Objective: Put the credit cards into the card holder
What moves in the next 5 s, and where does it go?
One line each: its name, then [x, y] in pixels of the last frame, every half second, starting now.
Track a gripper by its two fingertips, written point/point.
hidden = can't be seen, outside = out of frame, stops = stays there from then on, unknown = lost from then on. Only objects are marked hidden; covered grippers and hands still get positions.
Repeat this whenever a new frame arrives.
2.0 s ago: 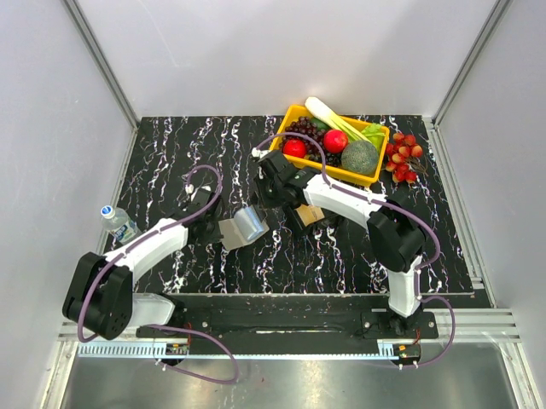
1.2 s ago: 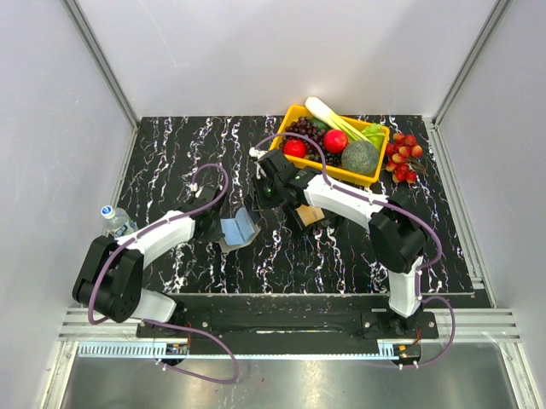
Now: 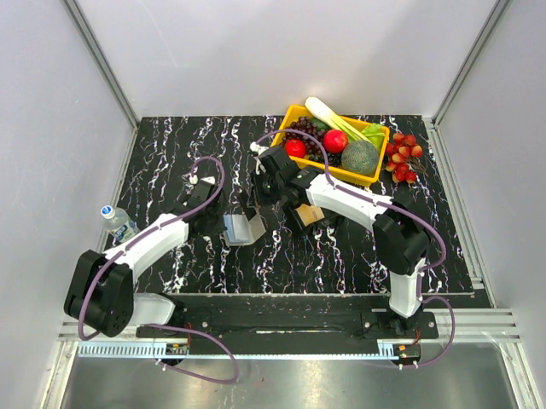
robot's left gripper: [219, 229]/[220, 229] [226, 221]/[226, 221] [221, 235]/[221, 235] [218, 244]/[218, 244] [225, 224]/[226, 224] [221, 240]/[222, 239] [221, 241]/[221, 241] [220, 243]/[221, 243] [220, 242]/[221, 242] [223, 229]/[224, 229] [226, 226]/[227, 226]

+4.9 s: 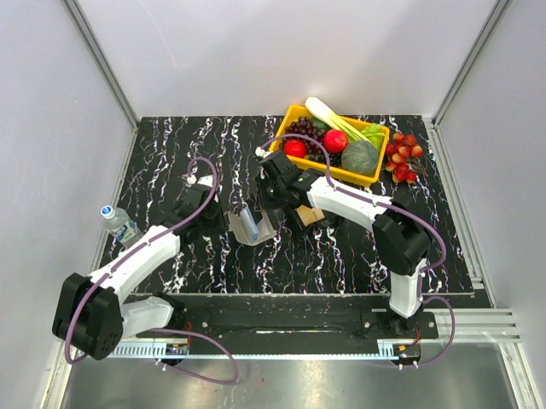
black credit card: [254, 210] [256, 210] [257, 210] [258, 213] [258, 214] [259, 216] [261, 218] [258, 225] [253, 228] stops
robot's left gripper: [227, 226]/[227, 226] [223, 236]/[223, 236] [222, 237]/[222, 237] [221, 238]/[222, 238] [221, 242]/[221, 242] [221, 242]/[221, 242] [222, 241]/[222, 241] [222, 241]/[222, 241] [223, 239]/[223, 239] [217, 243]/[229, 240] [219, 243]/[235, 236]
robot's right gripper: [257, 208]/[257, 208] [259, 209]/[259, 209] [260, 208]/[260, 208] [260, 212]/[260, 212] [260, 215]/[260, 215] [263, 212]/[263, 212] [264, 217]/[264, 217] [261, 223]/[261, 223] [254, 226]/[254, 226] stops

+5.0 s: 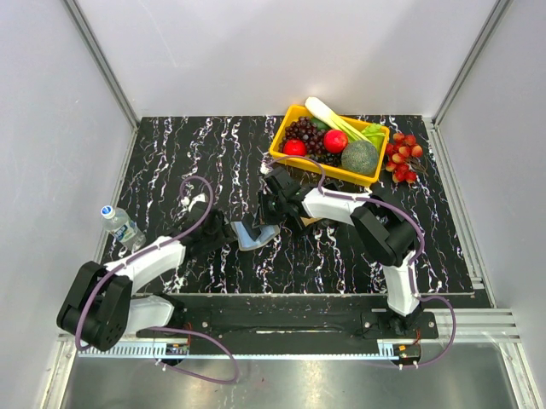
black credit card: [252, 228] [252, 228] [252, 227] [255, 226] [263, 226] [263, 226] [261, 227] [260, 227] [258, 227] [254, 229] [254, 231]
robot's left gripper: [220, 243]/[236, 236] [224, 245]/[240, 236] [234, 244]/[242, 239] stops
robot's right gripper: [254, 226]/[254, 226] [255, 226]/[255, 226] [255, 226]/[255, 226] [258, 224]/[258, 224] [264, 225]/[264, 225] [265, 226]/[265, 226] [264, 227]/[264, 227] [263, 227]/[263, 227] [261, 229]/[261, 229] [257, 231]/[257, 231] [260, 233]/[265, 233]

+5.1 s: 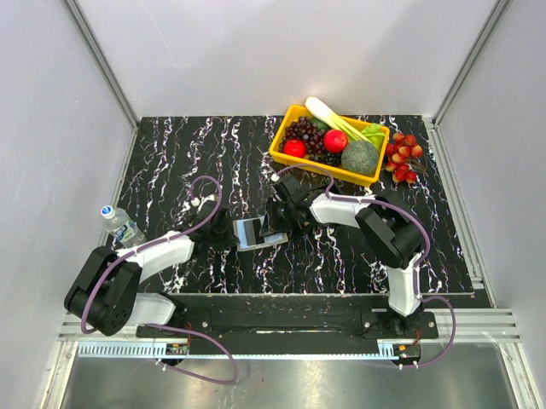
black credit card: [253, 232] [250, 232] stops
robot's right gripper: [262, 234]/[264, 234] [258, 236]/[260, 236] [253, 236]/[257, 236] [251, 235]/[254, 235] [248, 237]/[251, 237] [247, 236]/[253, 236] [267, 209]/[274, 209] [304, 199]/[312, 199] [306, 212]/[310, 212] [299, 210]/[302, 210] [299, 208]/[304, 208]

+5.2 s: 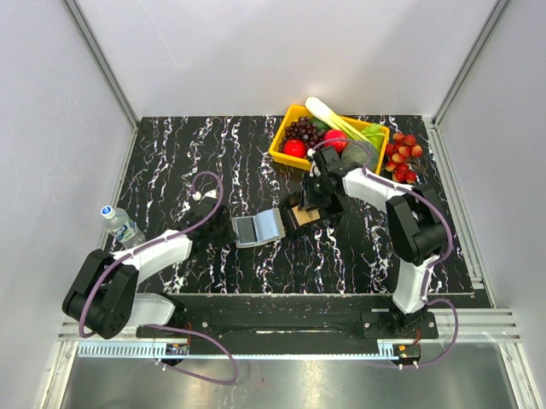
gold credit card: [305, 214] [303, 214] [298, 215] [297, 216] stops
robot's right gripper: [300, 209]/[306, 209] [297, 211]/[300, 211] [289, 211]/[292, 211] [283, 213]/[285, 213] [281, 214]/[282, 214] [280, 215]/[280, 215] [288, 208]/[288, 208] [277, 217]/[277, 217] stops

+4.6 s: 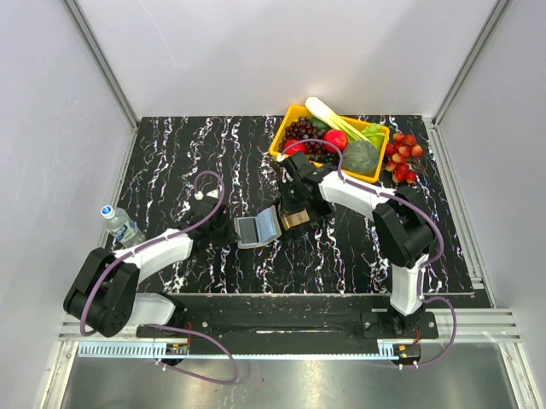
black plastic tray: [303, 213] [302, 213] [301, 214] [300, 214] [299, 214] [293, 216] [288, 218] stops
gold credit card: [294, 217] [294, 218] [293, 218] [292, 219] [291, 219] [286, 220] [282, 221] [280, 221] stops
robot's right gripper: [281, 215]/[282, 215] [279, 217]/[280, 216] [278, 220]/[281, 219] [278, 220]/[280, 220] [275, 221]/[278, 220] [275, 221]/[275, 221] [276, 221]/[276, 221] [272, 218]/[272, 218] [268, 218]/[268, 218] stops

